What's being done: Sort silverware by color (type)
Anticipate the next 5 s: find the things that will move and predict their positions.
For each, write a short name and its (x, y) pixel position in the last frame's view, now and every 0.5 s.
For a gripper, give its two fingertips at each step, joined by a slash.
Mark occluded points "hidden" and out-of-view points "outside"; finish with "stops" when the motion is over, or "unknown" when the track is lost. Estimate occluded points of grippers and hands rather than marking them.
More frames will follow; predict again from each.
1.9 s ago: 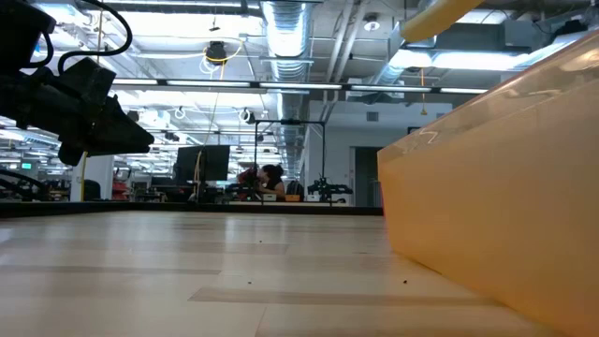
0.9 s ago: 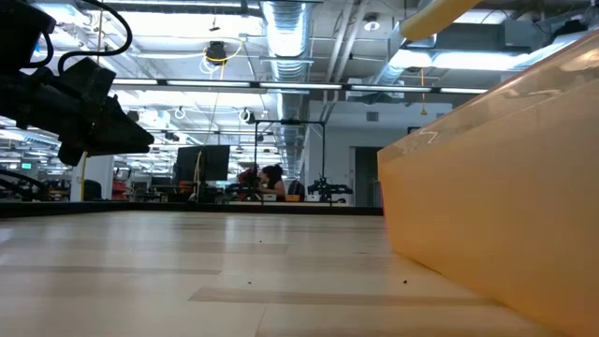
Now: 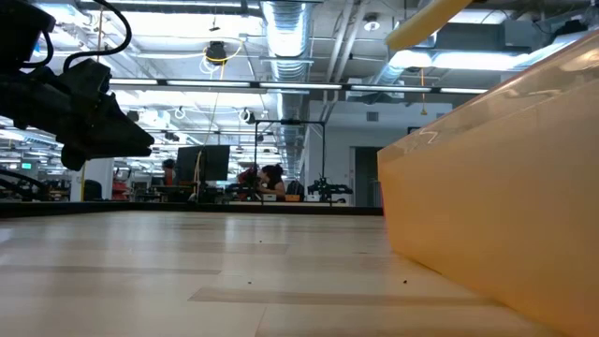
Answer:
yellow plastic utensil: (432, 17) (429, 20) (419, 19) (410, 19) (401, 19) (434, 50) (467, 81) (487, 99) hidden hidden hidden
robot's right gripper: outside/(471, 4) (446, 5)/(459, 11) (440, 7)/(453, 13) (437, 7)/(450, 13) (413, 7)/(426, 14) outside (555, 28)/(573, 36) (585, 104)/outside (569, 181)/(588, 182) (551, 212)/(565, 209) (534, 197)/(546, 193)

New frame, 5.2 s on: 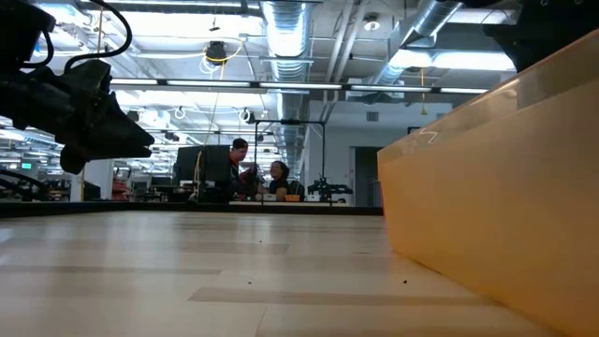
robot's left gripper: (151, 153)/(155, 144) (151, 153)/(155, 144) (151, 152)/(155, 144) (151, 153)/(155, 144) (151, 153)/(155, 144) (151, 153)/(155, 144) (157, 139)/(161, 127) (163, 109)/(163, 91) (170, 27)/(163, 7) (144, 18)/outside (160, 70)/(158, 55)
robot's right gripper: (534, 196)/(546, 192) (556, 244)/(571, 240) (534, 255)/(556, 250) (527, 257)/(554, 250) (521, 233)/(544, 225) (527, 209)/(572, 193) (435, 12)/(466, 30) outside outside outside outside

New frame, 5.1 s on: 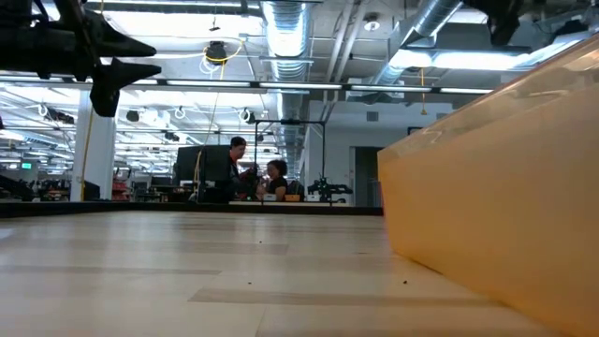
robot's left gripper: (160, 70)/(158, 55) (163, 97)/(162, 84) stops
robot's right gripper: outside outside/(466, 31) (482, 42)/(471, 70) (474, 78)/(466, 99) (470, 88)/(464, 106) (471, 97)/(465, 113) stops

